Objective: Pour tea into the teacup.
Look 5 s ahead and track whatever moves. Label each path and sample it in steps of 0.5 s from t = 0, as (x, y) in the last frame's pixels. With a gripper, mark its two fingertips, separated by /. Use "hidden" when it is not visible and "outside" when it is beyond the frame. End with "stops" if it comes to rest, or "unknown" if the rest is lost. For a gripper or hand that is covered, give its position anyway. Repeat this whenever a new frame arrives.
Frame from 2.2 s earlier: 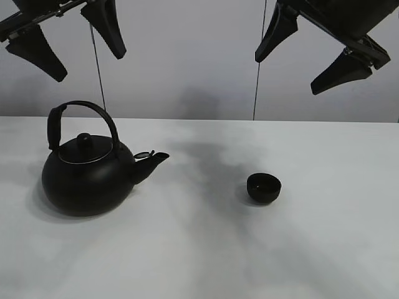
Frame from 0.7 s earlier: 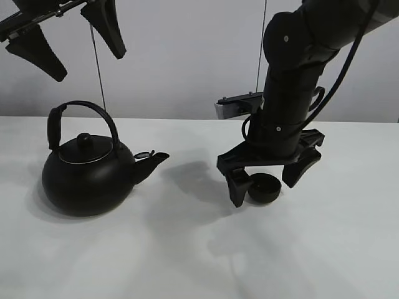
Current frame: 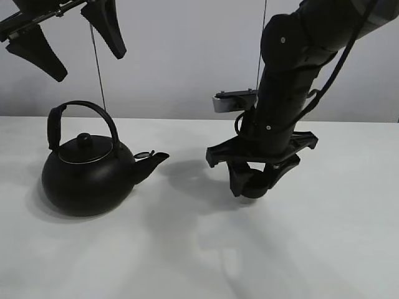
small black teacup: (253, 183) (223, 184) (208, 185) (199, 192) (193, 194) stops
right gripper: (236, 194)/(269, 187) (207, 196)/(239, 187) (193, 198)/(225, 188) (182, 206)/(218, 193) (172, 212)/(218, 192) (213, 156)/(263, 141) outside outside outside outside outside

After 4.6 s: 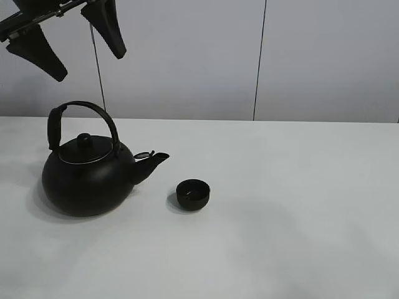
left gripper: (63, 78)/(122, 55) (67, 73)/(125, 51) (67, 73)/(125, 51) (67, 73)/(125, 51) (72, 17)/(129, 7) (62, 65)/(101, 53) (53, 112)/(72, 100) (57, 137)/(65, 126) (74, 140)/(79, 126) (68, 136)/(76, 125) (67, 133)/(76, 122)

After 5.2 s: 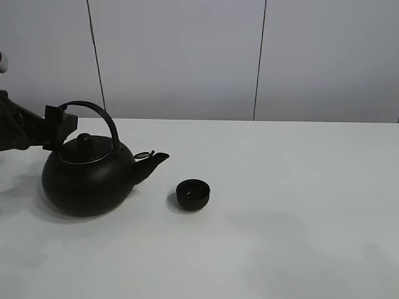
black teapot: (92, 167) (92, 167) (92, 167) (91, 166) (92, 167) (110, 144) (114, 144) (115, 144) (111, 149) (113, 146) (115, 144)
left gripper: (67, 131)/(76, 121) (75, 139)/(81, 125) (77, 139)/(76, 126) (75, 139)/(71, 124) (77, 138)/(75, 122) (94, 118)/(91, 101) (99, 118)/(96, 101) (101, 118)/(98, 101) (100, 123)/(97, 105) (104, 121)/(101, 102) (107, 119)/(105, 100)

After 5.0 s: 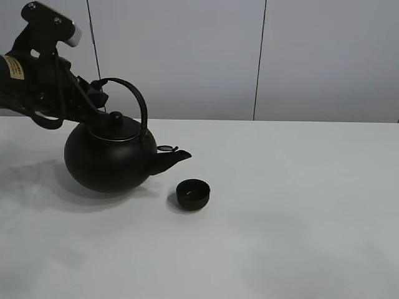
black teapot: (115, 144) (118, 144) (119, 145) (117, 147) (118, 143) (121, 137) (124, 131) (108, 143) (107, 156) (104, 161) (101, 161)
left gripper: (107, 119)/(105, 100) (111, 119)/(110, 100) (113, 120)/(112, 101) (111, 122)/(111, 101) (111, 117)/(110, 99) (111, 110)/(109, 94) (112, 103)/(107, 89) (92, 116)/(88, 103) (91, 129)/(87, 115) (90, 128)/(89, 112) (87, 127)/(95, 115)

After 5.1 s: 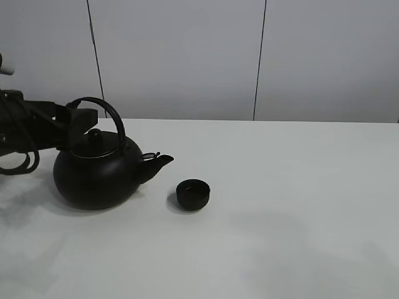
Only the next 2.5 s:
left gripper: (86, 127)/(96, 116) (67, 93)/(76, 85) (51, 47)/(57, 42) outside outside outside

